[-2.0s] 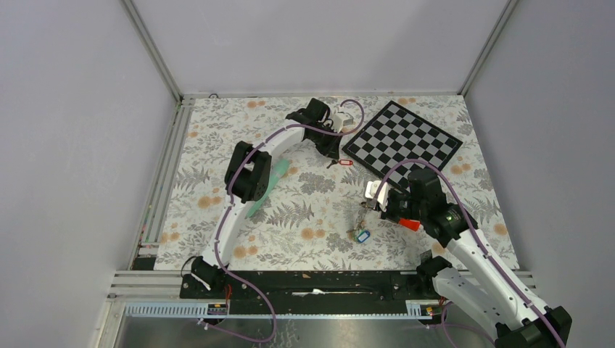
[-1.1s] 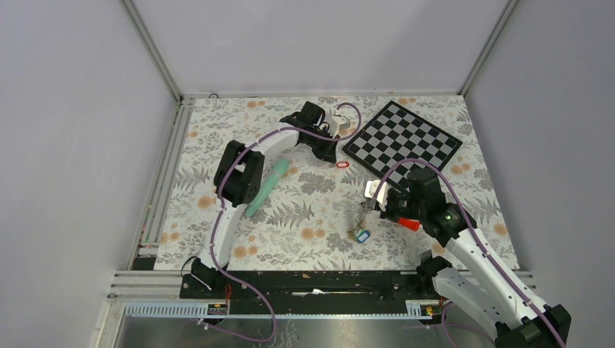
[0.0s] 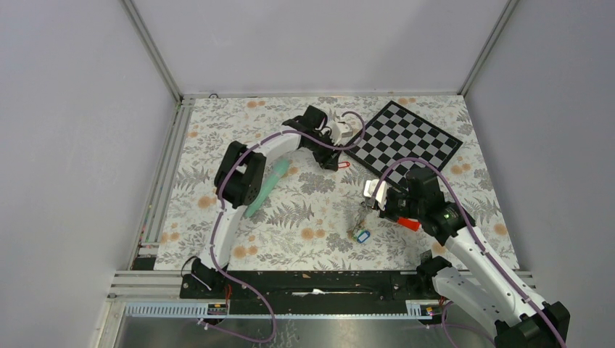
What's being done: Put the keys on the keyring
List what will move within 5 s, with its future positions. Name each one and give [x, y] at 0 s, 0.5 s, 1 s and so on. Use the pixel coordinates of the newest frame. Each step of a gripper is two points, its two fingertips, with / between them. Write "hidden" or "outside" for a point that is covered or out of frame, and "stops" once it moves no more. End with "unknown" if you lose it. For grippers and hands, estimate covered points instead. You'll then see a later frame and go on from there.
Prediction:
key with blue tag: [362, 237] [362, 237] [362, 237] [362, 237] [362, 237] [362, 237] [362, 237] [363, 240] [363, 246] [365, 250] [365, 251]
key with green tag: [357, 233] [357, 233] [357, 233] [357, 233] [357, 233] [357, 233] [357, 233] [358, 236] [359, 242] stops

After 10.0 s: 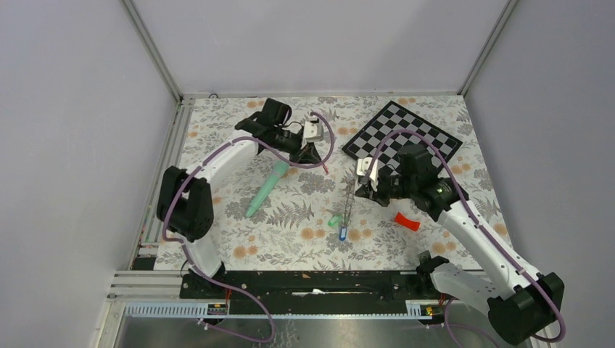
key with red tag: [324, 167] [332, 177] [337, 190] [337, 193] [338, 196] [339, 199] [339, 202] [337, 208] [330, 222] [328, 228] [328, 228]
large metal keyring: [349, 202] [338, 208] [338, 214] stops
key with blue tag: [343, 233] [342, 234] [338, 246] [335, 241] stops
key with green tag: [334, 221] [339, 235] stops
robot's left gripper: [322, 163]/[322, 163] [331, 175]/[331, 175] [334, 192]/[334, 192] [329, 180]/[329, 180] [326, 181]/[326, 181] [332, 191]/[332, 191] [334, 196]/[334, 196] [333, 199]/[333, 199] stops
robot's right gripper: [355, 194]/[355, 194] [342, 198]/[342, 198] [340, 202]/[340, 202] stops

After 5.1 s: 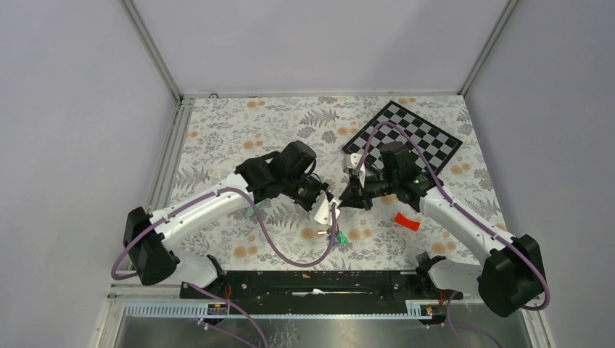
key with red tag: [328, 228] [328, 228] [328, 228] [328, 228] [331, 203] [328, 201] [328, 200] [339, 211] [340, 232] [341, 240] [342, 241]
robot's left gripper: [330, 202]/[330, 202] [330, 202]/[330, 202] [330, 201]/[330, 201] [330, 200]/[330, 200] [322, 207]/[322, 207] [316, 198]/[316, 198] [324, 194]/[324, 194] [337, 193]/[337, 193] [336, 192]/[336, 192] [329, 201]/[329, 201] [332, 205]/[332, 205]

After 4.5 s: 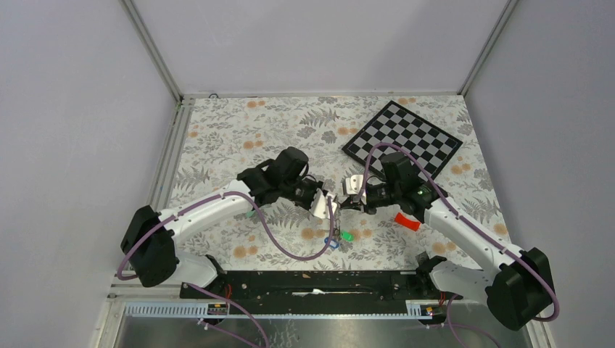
key with red tag: [341, 240] [342, 241] [343, 242] [344, 243] [344, 243] [344, 243] [343, 242] [342, 240] [333, 234] [327, 229] [327, 227]
robot's left gripper: [329, 201]/[329, 201] [334, 205]/[334, 205] [335, 205]/[335, 205] [333, 206]/[333, 206] [333, 207]/[333, 207] [333, 206]/[333, 206] [331, 208]/[331, 209] [332, 204]/[332, 204] [332, 197]/[331, 198] [330, 192]/[329, 200] [329, 182]/[327, 198]
robot's right gripper: [340, 206]/[340, 206] [338, 208]/[338, 208] [338, 208]/[338, 208] [338, 207]/[338, 207] [338, 208]/[338, 208] [339, 207]/[339, 207] [339, 207]/[339, 207] [338, 202]/[338, 202] [337, 194]/[337, 194] stops

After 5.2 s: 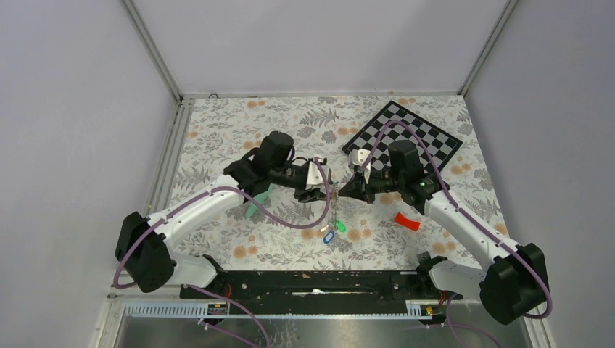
key with green tag: [340, 226] [341, 226] [341, 226] [341, 226] [341, 226] [341, 226] [341, 224] [340, 222] [335, 220] [334, 218] [330, 219]

